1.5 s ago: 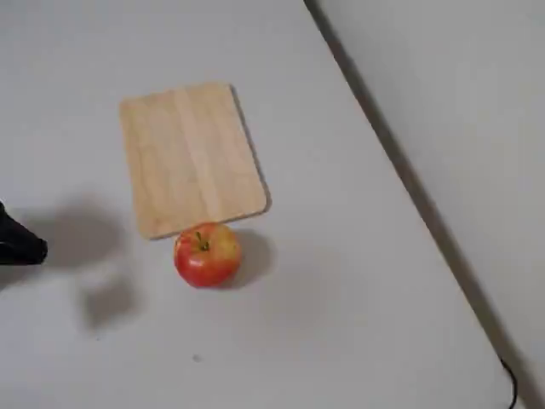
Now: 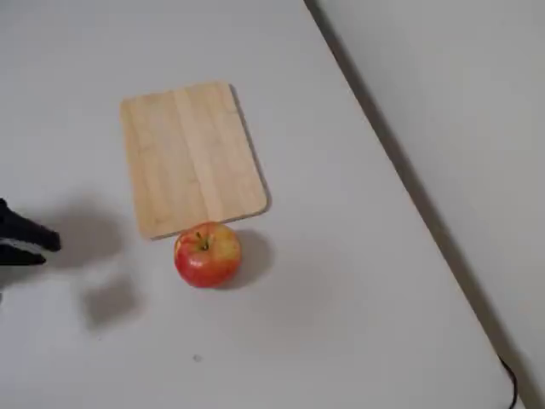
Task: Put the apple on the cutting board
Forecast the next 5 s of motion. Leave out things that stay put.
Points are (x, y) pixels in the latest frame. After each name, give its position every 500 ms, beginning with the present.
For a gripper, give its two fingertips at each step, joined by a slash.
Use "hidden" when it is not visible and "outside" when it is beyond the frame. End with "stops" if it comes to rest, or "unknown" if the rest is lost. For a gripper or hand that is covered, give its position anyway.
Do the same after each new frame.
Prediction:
red and yellow apple: (208, 255) (208, 255) (208, 255) (206, 246) (195, 204) (184, 162) (179, 136) stops
black robot gripper: (60, 244)/(45, 260) (126, 239)/(94, 267) (192, 235)/(142, 275) (242, 222)/(180, 273) (228, 179)/(173, 230) (214, 137)/(165, 188) (209, 100)/(163, 164) (219, 73)/(167, 168) (192, 6)/(117, 131) (64, 133)/(42, 177) (25, 214)/(23, 226)

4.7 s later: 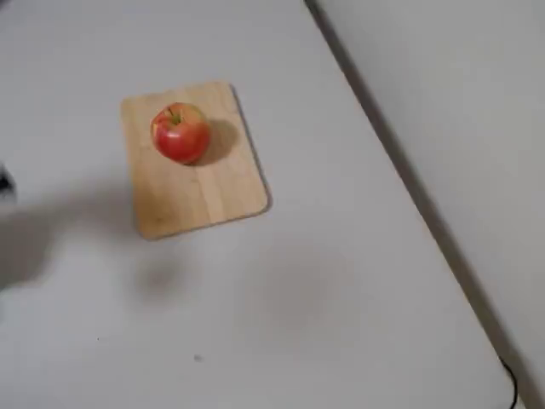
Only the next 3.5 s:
black robot gripper: (14, 184)/(12, 195) (32, 235)/(30, 247) (44, 265)/(41, 278) stops

